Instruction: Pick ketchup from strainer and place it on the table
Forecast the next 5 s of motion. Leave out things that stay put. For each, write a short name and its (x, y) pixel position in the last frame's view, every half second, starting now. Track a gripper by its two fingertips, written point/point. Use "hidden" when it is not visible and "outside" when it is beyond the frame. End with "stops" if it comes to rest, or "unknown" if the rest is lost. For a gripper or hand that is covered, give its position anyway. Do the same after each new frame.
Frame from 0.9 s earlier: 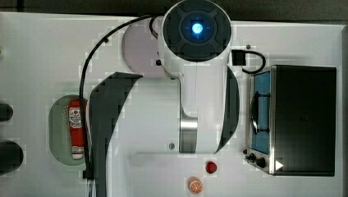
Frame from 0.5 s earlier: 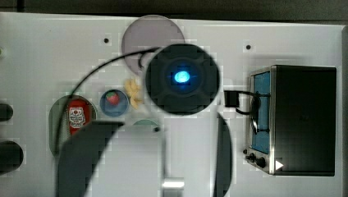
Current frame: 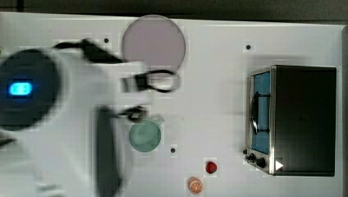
red ketchup bottle: hidden (78, 127) (78, 127) (78, 127) (78, 127) (72, 125) (65, 122) (41, 106) (86, 71) (173, 66) hidden
gripper: (132, 109)/(99, 90) (60, 131)/(28, 126) (51, 136)/(20, 137) (73, 130)/(48, 131) (89, 133)/(67, 132) (88, 127)/(72, 125) (74, 130)/(56, 126) (48, 114)/(27, 107) (89, 84)/(69, 75) (182, 72)/(165, 62) (208, 80)/(192, 70)

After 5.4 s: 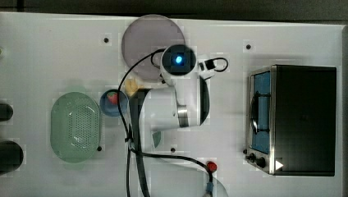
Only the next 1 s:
gripper: (191, 91)/(175, 83) (187, 118)/(173, 111) (192, 117)/(172, 107)

